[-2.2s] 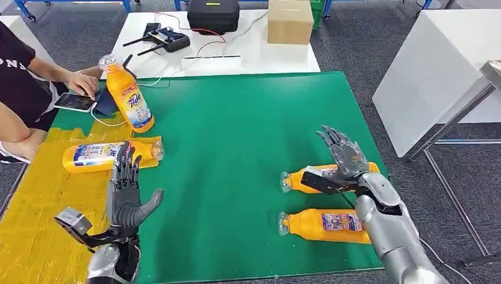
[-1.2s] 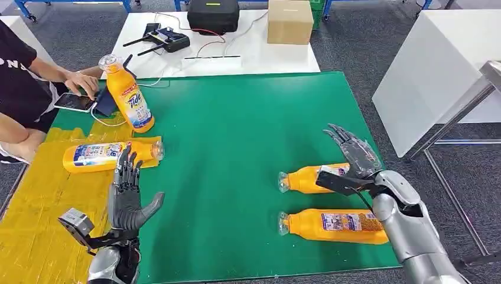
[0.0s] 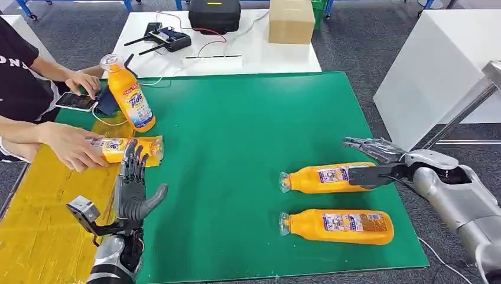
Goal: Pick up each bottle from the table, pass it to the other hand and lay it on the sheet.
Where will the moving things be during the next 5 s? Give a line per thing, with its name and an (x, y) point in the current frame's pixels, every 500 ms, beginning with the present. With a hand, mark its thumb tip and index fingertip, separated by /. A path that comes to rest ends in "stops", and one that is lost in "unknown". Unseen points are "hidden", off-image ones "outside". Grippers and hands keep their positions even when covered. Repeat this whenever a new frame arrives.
orange detergent bottle: (112, 151) (113, 147) (112, 142) (96, 107) (79, 98) (81, 106) (89, 108) (95, 107) stops
orange detergent bottle: (330, 178) (330, 178) (330, 177) (330, 177) (321, 171) (317, 164) (315, 166) (317, 166) (322, 167) (328, 169) (327, 161)
left robot hand: (166, 185)/(147, 155) (167, 185)/(148, 155) (168, 185)/(149, 155) (168, 185)/(149, 155) (170, 185)/(152, 154) (172, 183)/(153, 153) (173, 183)/(154, 153) (174, 182)/(156, 153) (178, 180)/(161, 151) (182, 179)/(166, 150) (183, 179)/(168, 150)
right robot hand: (352, 172)/(343, 144) (351, 169)/(341, 140) (337, 177)/(327, 146) (335, 178)/(326, 148) (315, 187)/(306, 157) (306, 181)/(302, 152) (302, 182)/(299, 152) (305, 182)/(302, 152) (313, 182)/(313, 153) (322, 181)/(324, 154) (324, 173)/(326, 147)
human hand on the left: (103, 137)/(108, 164) (103, 134)/(105, 159) (99, 131)/(103, 155) (78, 108)/(92, 133) (63, 101)/(91, 113) (65, 110)/(96, 116) (75, 113)/(103, 116) (78, 111)/(102, 114) (68, 103)/(84, 108) (57, 96)/(67, 103) outside

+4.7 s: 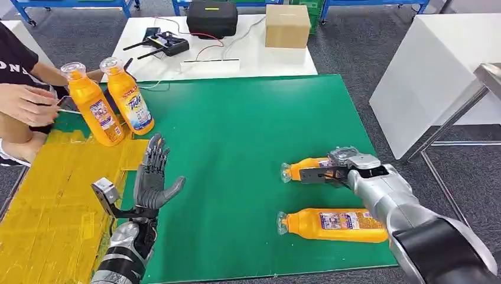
orange detergent bottle: (330, 169) (324, 156) (311, 140) (287, 120) (251, 133) (214, 153) (202, 154) (197, 153) (196, 158) (188, 161) (164, 162)
left robot hand: (183, 178)/(168, 149) (183, 179)/(168, 151) (185, 181)/(169, 152) (190, 183)/(174, 153) (200, 182)/(184, 149) (214, 181)/(194, 147) (219, 180)/(199, 143) (211, 174)/(206, 130) (204, 180)/(209, 140) (203, 173)/(191, 135) (188, 173)/(173, 132)
right robot hand: (326, 181)/(329, 155) (322, 168)/(324, 141) (310, 154)/(315, 127) (284, 140)/(299, 113) (247, 154)/(265, 126) (211, 177)/(230, 146) (198, 179)/(218, 146) (196, 178)/(214, 145) (191, 184)/(206, 142) (209, 187)/(227, 139) (226, 188)/(247, 136)
human hand on the right: (78, 94)/(93, 97) (77, 93)/(92, 96) (75, 92)/(90, 94) (70, 91)/(87, 93) (59, 94)/(79, 92) (53, 98)/(74, 92) (67, 86)/(81, 91) (65, 91)/(81, 93) stops

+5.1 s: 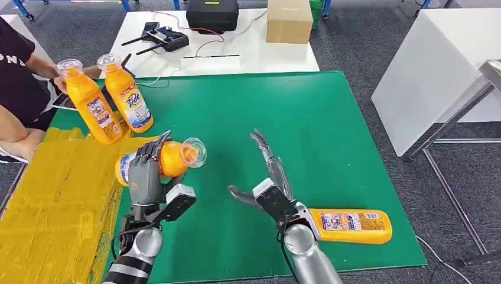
orange detergent bottle: (157, 162) (128, 171) (92, 184) (90, 183) (93, 182) (103, 179) stops
orange detergent bottle: (337, 225) (337, 225) (337, 225) (337, 225) (337, 225) (337, 225) (337, 225) (337, 225) (337, 225) (332, 217) (325, 203)
left robot hand: (183, 174)/(169, 131) (157, 179)/(153, 144) (124, 191)/(117, 157) (122, 192)/(107, 152) (129, 187)/(104, 149) (147, 178)/(114, 143) (154, 183)/(116, 143) (163, 191)/(125, 146) (172, 198)/(135, 149) (177, 200)/(140, 150) (180, 199)/(143, 149)
right robot hand: (229, 187)/(251, 135) (241, 191)/(265, 137) (243, 191)/(265, 138) (243, 190)/(265, 136) (244, 189)/(263, 136) (250, 191)/(260, 140) (270, 204)/(264, 157) (295, 222)/(289, 174) (320, 240)/(313, 192) (328, 239)/(325, 191) (323, 226)/(327, 177)

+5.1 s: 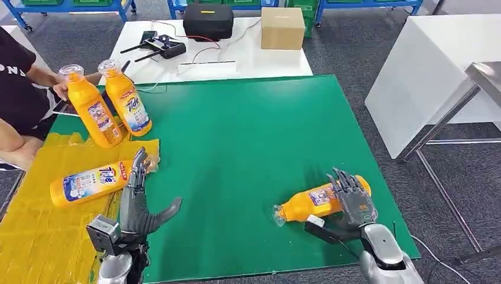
orange detergent bottle: (102, 181) (104, 183) (104, 183) (98, 154) (12, 82) (39, 25) (100, 53) (124, 69) (129, 72) (133, 72) (135, 72)
orange detergent bottle: (324, 200) (319, 189) (319, 184) (294, 172) (315, 151) (290, 155) (245, 152) (222, 154) (193, 165) (185, 171) (182, 172)
left robot hand: (180, 198)/(144, 148) (184, 198)/(148, 147) (185, 197)/(150, 146) (187, 202)/(153, 151) (196, 203)/(165, 151) (210, 200)/(182, 145) (225, 198)/(203, 141) (228, 193)/(199, 142) (212, 194)/(184, 141) (204, 195)/(184, 137) (203, 196)/(187, 142)
right robot hand: (323, 223)/(327, 174) (320, 209)/(323, 173) (326, 203)/(325, 168) (304, 188)/(305, 159) (305, 169)/(326, 147) (278, 173)/(299, 153) (237, 174)/(257, 151) (212, 175)/(236, 154) (191, 193)/(211, 160) (186, 201)/(203, 166) (185, 202)/(200, 167)
human hand on the left: outside (19, 68)/(31, 76) (101, 161)/(107, 180) (85, 140)/(88, 169) (11, 63)/(4, 90) (21, 25)/(49, 30) (84, 52)/(100, 57) (102, 65)/(118, 70) (105, 67)/(121, 73) (108, 69)/(124, 76) (104, 66)/(118, 75)

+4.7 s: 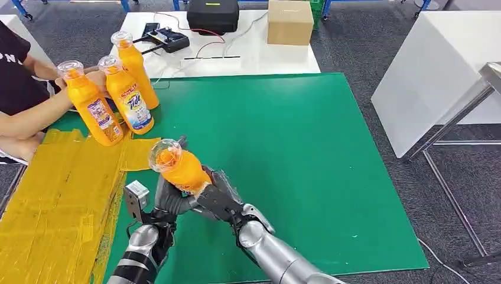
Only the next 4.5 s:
orange detergent bottle: (184, 171) (181, 172) (156, 162) (132, 152) (101, 143) (91, 149) (100, 167) (106, 179) stops
left robot hand: (204, 195)/(184, 137) (202, 197)/(189, 145) (180, 179)/(153, 142) (159, 162)/(118, 138) (126, 153)/(95, 127) (112, 158)/(97, 129) (119, 174)/(108, 147) (124, 185)/(112, 154) (125, 182)/(108, 145) (124, 181)/(103, 144)
right robot hand: (186, 201)/(203, 166) (184, 203)/(199, 168) (206, 208)/(223, 168) (228, 213)/(247, 168) (247, 209)/(269, 163) (257, 201)/(282, 156) (260, 196)/(286, 152) stops
human hand on the left: (110, 71)/(125, 77) (100, 64)/(113, 73) outside outside outside outside outside outside (3, 42)/(5, 53) outside

